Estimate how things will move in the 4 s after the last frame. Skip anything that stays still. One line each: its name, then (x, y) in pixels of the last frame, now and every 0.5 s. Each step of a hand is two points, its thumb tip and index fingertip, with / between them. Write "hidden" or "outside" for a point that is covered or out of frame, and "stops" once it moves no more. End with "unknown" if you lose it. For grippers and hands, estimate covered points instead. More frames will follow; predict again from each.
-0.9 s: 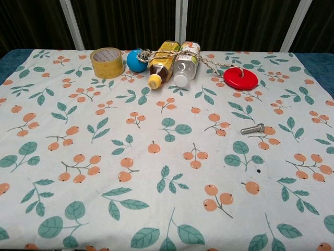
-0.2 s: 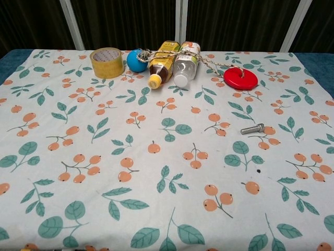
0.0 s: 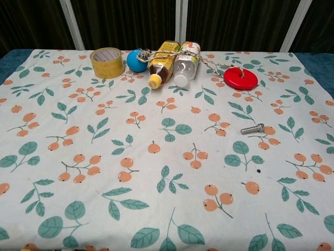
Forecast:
silver metal bolt: (253, 129) (253, 129) (253, 129) (253, 129) (253, 128) (252, 123) (256, 118) stops
silver and black robot hand: outside (275, 118)/(256, 99) (254, 131)/(240, 119) (248, 135)/(239, 126) (247, 134)/(241, 129) (251, 127)/(244, 124) (262, 113)/(254, 109) (263, 113)/(254, 109) (270, 111)/(252, 85)

